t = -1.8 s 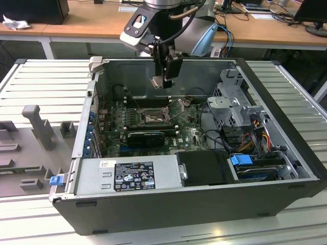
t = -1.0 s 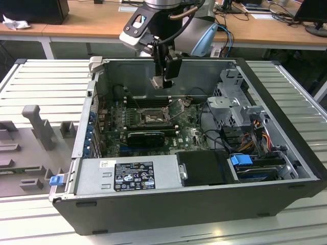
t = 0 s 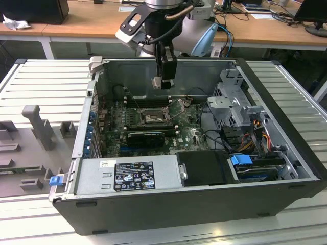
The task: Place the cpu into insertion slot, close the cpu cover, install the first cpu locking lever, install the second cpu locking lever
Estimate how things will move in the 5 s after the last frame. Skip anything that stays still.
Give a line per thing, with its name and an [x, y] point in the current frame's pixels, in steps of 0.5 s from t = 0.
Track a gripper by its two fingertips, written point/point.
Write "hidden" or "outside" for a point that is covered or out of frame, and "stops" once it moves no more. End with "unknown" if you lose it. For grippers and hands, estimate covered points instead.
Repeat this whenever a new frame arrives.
silver CPU chip: [163, 83] [163, 84] [163, 85] [162, 86] [162, 88] [162, 89] [162, 89] [162, 90] stops
gripper: [166, 89]/[162, 78] [165, 90]/[162, 79] [165, 91]/[162, 80] [165, 93]/[162, 82] [165, 94]/[162, 83] [165, 95]/[162, 84] [165, 96]/[162, 85] stops

